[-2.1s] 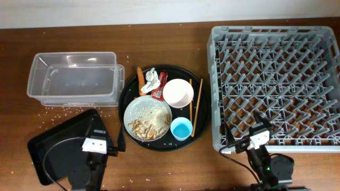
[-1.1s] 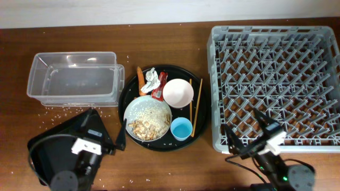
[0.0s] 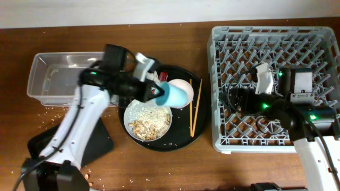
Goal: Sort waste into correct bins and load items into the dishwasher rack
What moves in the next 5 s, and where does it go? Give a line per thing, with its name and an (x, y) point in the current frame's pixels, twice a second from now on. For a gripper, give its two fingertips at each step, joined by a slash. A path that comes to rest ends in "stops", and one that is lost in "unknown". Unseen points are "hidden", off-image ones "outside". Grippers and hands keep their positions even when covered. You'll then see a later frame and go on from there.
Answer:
blue cup: (172, 95) (212, 89) (253, 83) (280, 117) hidden hidden hidden hidden hidden (278, 115) (278, 115)
pink bowl: (178, 93) (178, 93) (178, 93) (178, 93) (178, 93) (195, 79) hidden hidden hidden (262, 82) (262, 82)
wooden chopstick: (197, 108) (197, 108) (197, 108) (197, 108) (197, 108) (197, 108) (197, 108) (197, 108) (197, 107) (196, 104) (196, 98)
robot's left gripper: (165, 94)/(165, 94) (166, 87)/(166, 87) (166, 86)/(166, 88) (165, 86)/(167, 88) (146, 83)/(159, 85) (75, 81)/(110, 82) stops
robot's right gripper: (220, 95)/(241, 97) (170, 99)/(175, 86) (249, 94)/(262, 97) (275, 114)/(291, 126) (201, 92)/(219, 90) (191, 98)/(192, 98) (287, 67)/(287, 67) (254, 80)/(271, 76) (178, 105)/(187, 104) (190, 99)/(197, 99) (195, 93)/(195, 93)

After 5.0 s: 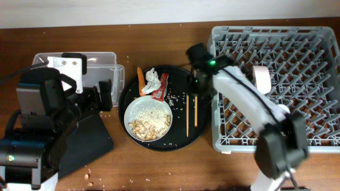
wooden chopstick: (196, 98) (225, 92) (224, 101) stops
wooden chopstick: (188, 108) (188, 108) (205, 100) (227, 94) (225, 102) stops
crumpled white napkin: (151, 81) (151, 81) (151, 81) (151, 81) (151, 81) (151, 81) (151, 82) (151, 83) (116, 80) (92, 77) hidden
red wrapper: (160, 86) (160, 86) (160, 86) (160, 86) (160, 86) (160, 86) (161, 87) (161, 87) (162, 88) (144, 80) (102, 74)
robot's left gripper: (74, 82)/(110, 82) (74, 82)/(110, 82) (74, 82)/(110, 82) (74, 81)/(110, 82) (74, 82)/(110, 82) (74, 82)/(110, 82) (137, 76)/(160, 79) (152, 77)/(156, 78) (86, 63)/(97, 61) (165, 89)/(173, 92) (90, 73)/(101, 70)
robot's right gripper: (195, 93)/(195, 93) (201, 80)/(216, 80) (190, 102)/(191, 102) (213, 73)/(236, 72) (265, 110)/(299, 115) (240, 115)/(265, 115) stops

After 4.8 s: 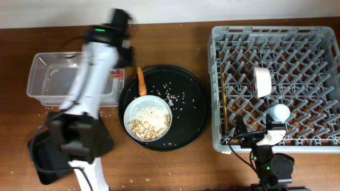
red wrapper: (118, 69) (79, 83) (79, 83) (79, 83) (79, 83) (79, 83) (79, 83) (79, 83) hidden (79, 83) (79, 83)
orange carrot: (141, 81) (141, 81) (140, 76) (78, 75) (61, 148) (64, 141) (66, 135) (66, 135) hidden (68, 132) (73, 125)
grey plate: (148, 118) (148, 118) (148, 118) (148, 118) (148, 118) (148, 118) (143, 116) (119, 110) (89, 123) (109, 124) (175, 91)
rice and food scraps: (149, 124) (149, 124) (149, 124) (149, 124) (149, 124) (149, 124) (144, 122) (116, 115) (84, 131) (73, 151) (76, 145)
black rectangular tray: (71, 146) (71, 146) (71, 146) (71, 146) (71, 146) (71, 146) (71, 146) (71, 146) (71, 146) (74, 143) (79, 140)
robot's left gripper: (125, 65)/(125, 65) (126, 73)/(142, 72) (139, 83)/(145, 83) (84, 81)/(91, 79) (68, 151)/(71, 145) (151, 93)/(167, 97) (169, 114)/(176, 118) (174, 102)/(174, 102) (118, 111)/(118, 111) (94, 113)/(94, 113) (104, 88)/(104, 88)

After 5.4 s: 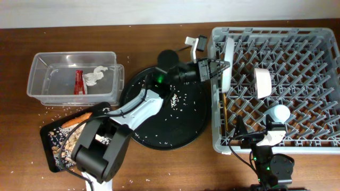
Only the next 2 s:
grey plate: (227, 65) (229, 73) (231, 80) stops
robot's left gripper: (230, 64)/(230, 64) (146, 71)/(166, 66) (83, 89)/(114, 84) (95, 121)/(123, 122) (95, 121)/(123, 122)

